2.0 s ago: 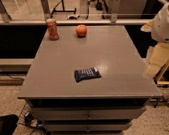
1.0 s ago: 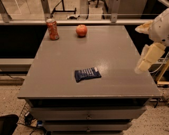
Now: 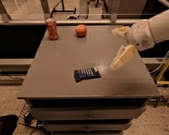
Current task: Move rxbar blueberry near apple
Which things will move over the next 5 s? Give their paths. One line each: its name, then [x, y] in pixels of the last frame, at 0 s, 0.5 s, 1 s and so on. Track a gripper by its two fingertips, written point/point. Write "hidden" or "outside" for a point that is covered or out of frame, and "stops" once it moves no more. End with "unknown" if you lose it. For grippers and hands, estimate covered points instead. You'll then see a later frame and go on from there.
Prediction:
white gripper with tan fingers: [111, 68]/[112, 31] [93, 82]/[98, 42] [92, 81]/[96, 42] [94, 81]/[95, 46] [93, 83]/[93, 50] [89, 85]/[89, 55] [85, 87]/[85, 60] [82, 82]/[83, 64] [81, 77]/[82, 67] stops

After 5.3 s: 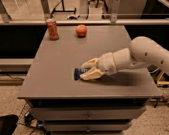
blue rxbar blueberry bar: [87, 74] [87, 74] [91, 72] [96, 65] [105, 54] [108, 44] [108, 36] [108, 30] [105, 30] [101, 35] [96, 39]
white gripper with tan fingers: [81, 77]/[82, 67] [81, 77]/[82, 67] [84, 74]/[85, 64] [90, 68]/[91, 58] [98, 56]/[98, 47] [102, 46]/[102, 38] [103, 38]/[104, 31] [102, 31]/[104, 24] [99, 31]/[101, 25] [95, 35]/[98, 29] [91, 39]/[94, 34]

